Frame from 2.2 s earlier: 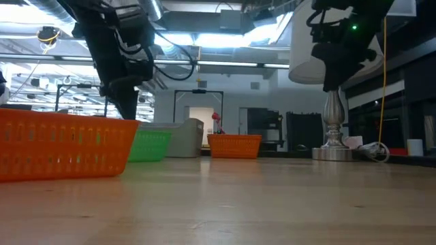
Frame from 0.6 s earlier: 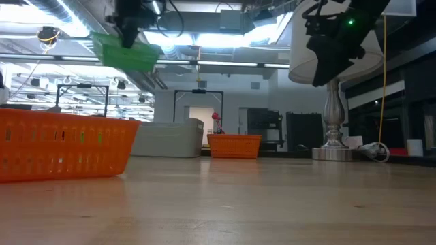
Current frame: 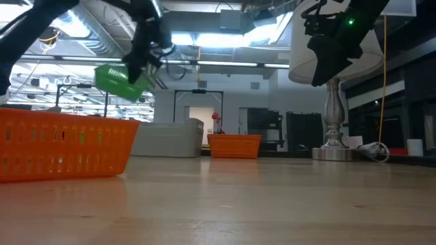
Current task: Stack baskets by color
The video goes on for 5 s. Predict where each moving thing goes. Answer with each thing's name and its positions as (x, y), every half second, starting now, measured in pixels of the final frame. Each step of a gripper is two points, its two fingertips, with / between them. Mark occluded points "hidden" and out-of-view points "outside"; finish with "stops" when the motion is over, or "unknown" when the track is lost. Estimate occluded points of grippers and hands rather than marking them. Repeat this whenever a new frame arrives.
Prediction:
green plastic basket: (124, 82) (109, 97) (106, 115) (110, 121) (109, 121) (108, 125) stops
robot's left gripper: (131, 85)/(131, 85) (117, 102)/(117, 102) (118, 122)/(118, 122) (125, 124)/(125, 124) (122, 124)/(122, 124) (121, 124)/(120, 124) (116, 121)/(115, 121) (119, 116)/(117, 116) (132, 93)/(131, 94) (123, 104)/(123, 106) (113, 89)/(113, 89)

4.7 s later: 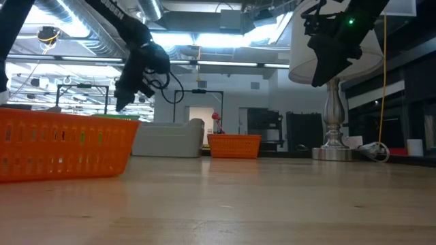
green plastic basket: (110, 128) (110, 128) (108, 133) (107, 138) stops
orange plastic basket: (54, 145) (54, 145) (54, 145) (54, 145) (54, 145) (54, 145) (54, 145) (54, 145) (54, 145) (69, 145) (139, 146)
robot's left gripper: (119, 108)/(119, 109) (115, 75)/(115, 75) (128, 101)/(128, 101) (126, 120)/(126, 120) (143, 98)/(143, 98) (161, 125)/(161, 125) (161, 146)/(161, 146) (166, 143)/(166, 143) (139, 96)/(139, 96) (62, 94)/(62, 94) (170, 140)/(170, 140)

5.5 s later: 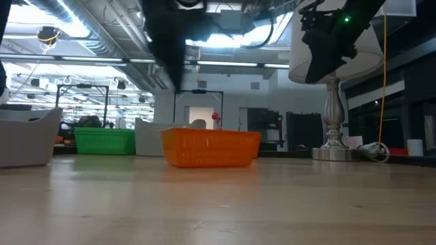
orange plastic basket: (210, 147) (210, 147) (210, 147) (236, 148) (258, 148) (258, 148) (258, 148) (258, 148) (243, 103) (228, 73) (232, 109)
grey plastic bin: (14, 139) (14, 139) (14, 139) (90, 140) (153, 142) stops
robot's left gripper: (180, 91)/(180, 91) (12, 65)/(12, 65) outside (113, 154)/(113, 154) (177, 127)/(177, 127) (169, 77)/(169, 77) (131, 58)/(131, 58) (131, 68)/(131, 68) (134, 72)/(134, 72) stops
robot's right gripper: (308, 83)/(313, 83) (294, 83)/(299, 83) (293, 91)/(297, 90) (293, 90)/(297, 90) (295, 91)/(299, 91) (278, 86)/(280, 87) (272, 122)/(268, 121) (273, 151)/(269, 149) (249, 108)/(249, 108) (229, 76)/(229, 76) (232, 109)/(232, 109)

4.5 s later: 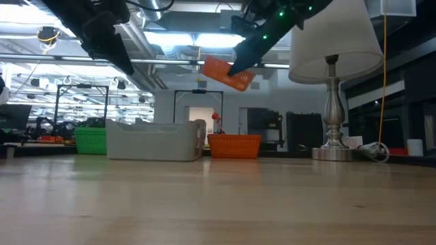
orange plastic basket: (228, 73) (232, 109) (235, 126) (234, 144) stops
grey plastic bin: (153, 142) (153, 142) (153, 142) (153, 142) (153, 142) (153, 142) (153, 142) (153, 142) (153, 142) (162, 83) (168, 87)
robot's left gripper: (134, 72)/(134, 72) (134, 72)/(134, 72) (133, 73)/(133, 73) (133, 73)/(133, 73) (133, 73)/(133, 73) (133, 73)/(133, 73) (144, 82)/(144, 82) (168, 110)/(168, 109) (154, 144)/(153, 145) (170, 97)/(170, 97) (174, 94)/(174, 94)
robot's right gripper: (229, 76)/(229, 76) (232, 109)/(232, 109) (236, 126)/(236, 126) (237, 127)/(237, 126) (207, 103)/(207, 104) (166, 80)/(168, 80) (261, 97)/(263, 95) (321, 96)/(324, 95) (328, 92)/(331, 92) stops

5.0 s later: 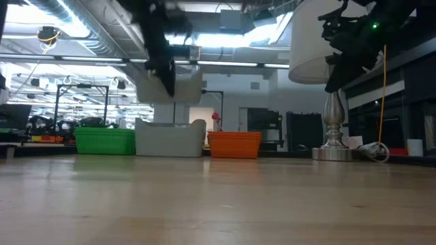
grey plastic bin: (168, 87) (170, 97) (172, 108) (172, 110) (172, 110) (172, 110) (172, 111) (171, 121) (170, 128) stops
robot's left gripper: (174, 94)/(174, 94) (174, 112)/(174, 112) (173, 112)/(173, 112) (175, 112)/(175, 112) (174, 111)/(173, 112) (176, 111)/(175, 112) (175, 110)/(175, 111) (175, 116)/(175, 119) (177, 111)/(177, 114) (204, 102)/(204, 104) (245, 129)/(245, 130)

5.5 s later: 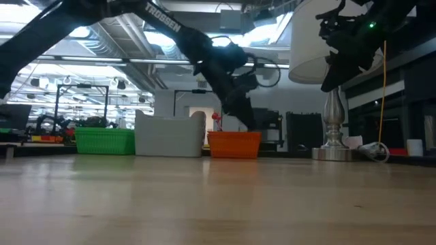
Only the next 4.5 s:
robot's left gripper: (252, 127)/(253, 126) (248, 130)/(250, 129) (245, 130)/(247, 129) (250, 126)/(252, 126) (237, 102)/(239, 101) (159, 55)/(159, 50) (121, 71)/(122, 66) (131, 87)/(129, 80) (119, 68)/(115, 64) (118, 77)/(118, 77)
robot's right gripper: (323, 90)/(325, 91) (323, 92)/(326, 92) (323, 92)/(326, 92) (323, 92)/(326, 92) (324, 92)/(326, 93) (323, 95)/(325, 95) (321, 100)/(324, 100) (319, 100)/(321, 101) (315, 98)/(317, 99) (311, 88)/(314, 88)

